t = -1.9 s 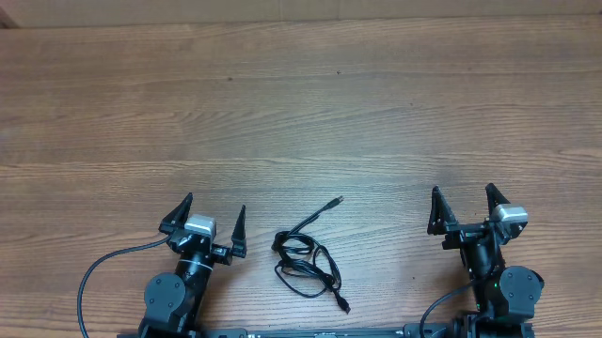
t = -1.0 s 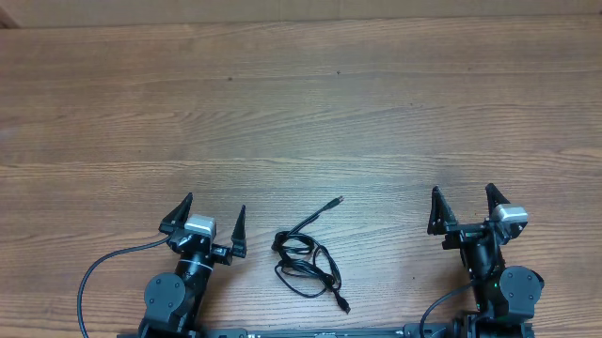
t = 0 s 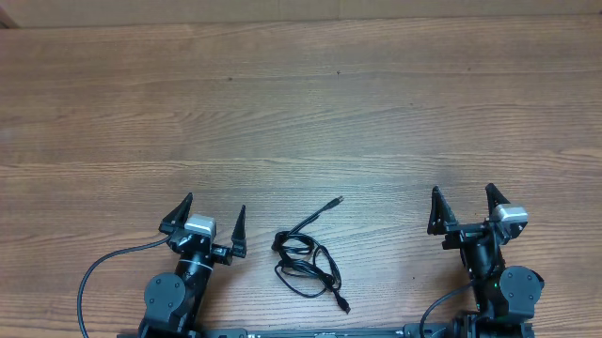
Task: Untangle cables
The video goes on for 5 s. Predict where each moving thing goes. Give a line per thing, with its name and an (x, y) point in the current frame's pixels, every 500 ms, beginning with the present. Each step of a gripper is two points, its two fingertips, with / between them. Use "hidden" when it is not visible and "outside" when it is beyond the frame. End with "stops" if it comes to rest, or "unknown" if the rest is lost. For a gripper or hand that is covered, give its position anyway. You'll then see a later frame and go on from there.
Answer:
tangled black cable bundle: (308, 257) (308, 257) (308, 257) (308, 257) (308, 257) (308, 257) (308, 257) (308, 257) (308, 257) (309, 259) (317, 224)
robot's left gripper: (194, 195)/(243, 207) (194, 195)/(243, 207) (195, 195)/(244, 207) (199, 206)/(248, 224) (199, 196)/(249, 210) (243, 196)/(284, 198) (244, 231)/(288, 217) (256, 243)/(298, 221) (256, 251)/(297, 227) (275, 254)/(303, 238) (301, 220)/(301, 220)

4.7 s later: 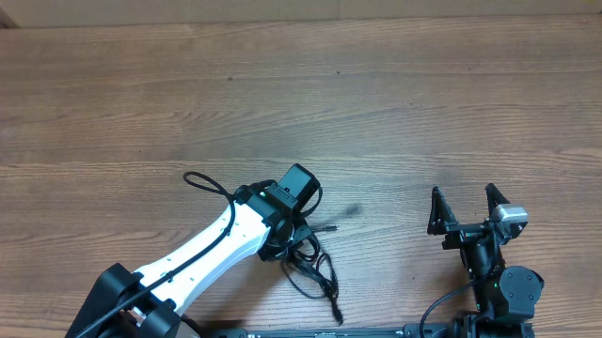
tangled black cable bundle: (309, 260) (322, 200) (334, 141) (334, 147) (330, 151) (343, 161) (334, 123) (352, 131) (353, 126) (330, 114) (309, 117)
robot's left gripper: (287, 245)/(289, 244) (323, 165)/(324, 165) (324, 121)/(325, 121) (322, 128)/(323, 128) (315, 128)/(315, 128) (328, 137)/(328, 137) (313, 104)/(314, 104) (332, 110)/(332, 110) (338, 105)/(338, 105) (308, 89)/(308, 89) (290, 103)/(290, 103)
robot's right gripper: (438, 189)/(486, 185) (438, 189)/(486, 185) (438, 189)/(486, 185) (428, 193)/(473, 182) (433, 209)/(474, 206) (407, 220)/(427, 200) (409, 217)/(427, 215) (404, 172)/(420, 187) (346, 166)/(372, 179) (382, 181)/(419, 203) (390, 172)/(428, 193)

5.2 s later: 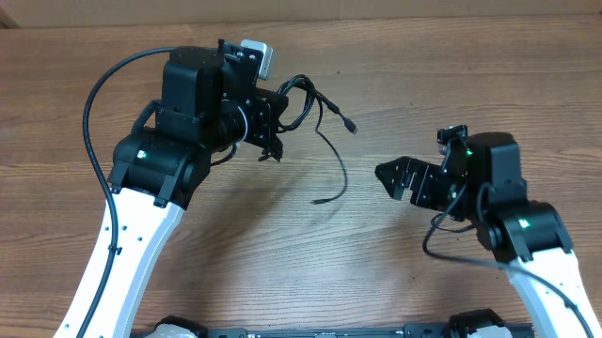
tangled black cable bundle: (298, 119) (323, 182) (329, 191) (335, 193) (353, 189) (360, 188) (340, 226) (325, 251) stops
robot's left gripper: (284, 101)/(285, 101) (316, 159)/(316, 159) (322, 172)/(322, 172) (331, 177)/(331, 177) (329, 150)/(335, 206) (301, 147)/(322, 191) (304, 155)/(323, 193) (299, 150)/(324, 190) (277, 184)/(306, 215) (284, 192)/(307, 231) (291, 205)/(314, 242)
robot's right gripper: (378, 173)/(415, 180) (376, 186)/(397, 157) (362, 189)/(373, 154) (361, 178)/(361, 176) (362, 175)/(362, 175) (362, 173)/(362, 173) (362, 170)/(362, 170) (359, 184)/(372, 157) (356, 176)/(386, 167) (370, 165)/(406, 167) (371, 165)/(406, 167)

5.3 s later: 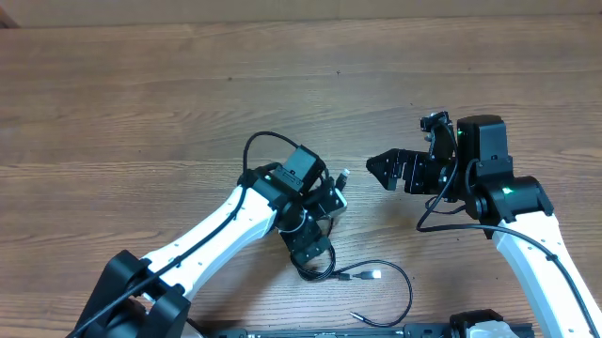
tangled black cable bundle: (326, 252) (327, 252) (326, 253) (326, 251) (329, 249) (342, 237) (342, 219) (328, 190) (333, 183) (325, 176) (317, 168)
robot's left gripper: (297, 216)/(320, 253) (297, 218)/(319, 256) (299, 223)/(316, 251) (310, 233)/(310, 233) (313, 228)/(313, 228) (329, 199)/(330, 199) (333, 182)/(333, 182) (305, 150)/(305, 150) (314, 144)/(314, 144) (288, 142)/(289, 141) (302, 138)/(302, 137)
robot's right gripper: (371, 165)/(406, 167) (371, 165)/(406, 167) (371, 165)/(406, 167) (371, 164)/(406, 166) (371, 163)/(407, 164) (371, 163)/(407, 165) (371, 164)/(407, 166) (363, 163)/(395, 164) (358, 163)/(386, 162) (352, 146)/(371, 147) (323, 171)/(345, 165)

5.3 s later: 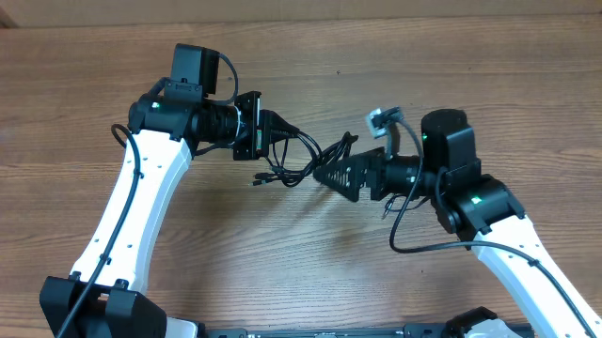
tangled black cable bundle: (312, 163) (315, 168) (315, 173) (315, 175) (343, 164) (356, 158) (359, 152) (354, 152) (347, 154) (340, 159) (341, 172)
robot's left gripper: (297, 132)/(297, 132) (304, 139)/(304, 138) (312, 143)/(312, 143) (309, 149)/(311, 136) (278, 162)/(297, 113) (286, 164)/(307, 130) (307, 176)/(322, 137) (310, 177)/(323, 139) (303, 167)/(311, 138) (307, 154)/(308, 150) (289, 150)/(291, 135)
robot's right gripper: (317, 176)/(338, 166) (310, 181)/(326, 165) (313, 174)/(321, 167) (317, 171)/(317, 170) (349, 147)/(349, 147) (352, 141)/(352, 141) (356, 125)/(356, 125) (342, 129)/(342, 129) (337, 134)/(337, 134) (331, 139)/(331, 139) (337, 165)/(337, 165)

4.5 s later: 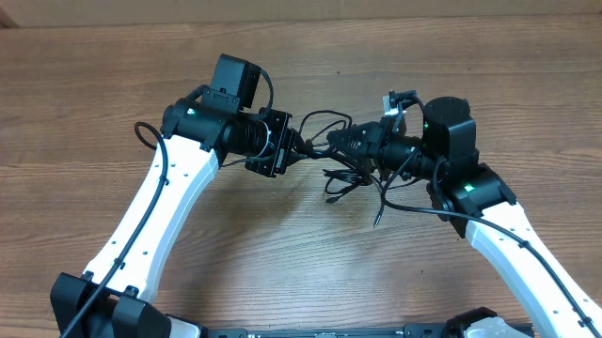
tangled black cable bundle: (340, 159) (341, 172) (339, 164) (333, 155) (332, 159) (333, 163) (333, 165) (332, 157) (330, 157) (328, 158) (326, 163)
robot's left gripper: (307, 154)/(308, 150) (289, 150)/(291, 135) (291, 172)/(302, 133) (299, 167)/(307, 144) (302, 159)/(304, 151) (297, 156)/(299, 148) (290, 159)/(295, 139) (292, 160)/(298, 142) (299, 161)/(303, 148) (300, 155)/(301, 154) (300, 155)/(300, 155)
robot's right gripper: (331, 139)/(331, 139) (337, 165)/(337, 165) (332, 151)/(332, 151) (326, 146)/(326, 146) (326, 147)/(326, 147) (328, 157)/(328, 157) (328, 158)/(328, 158) (327, 147)/(327, 147) (322, 151)/(322, 151) (322, 153)/(322, 153) (324, 169)/(324, 169)

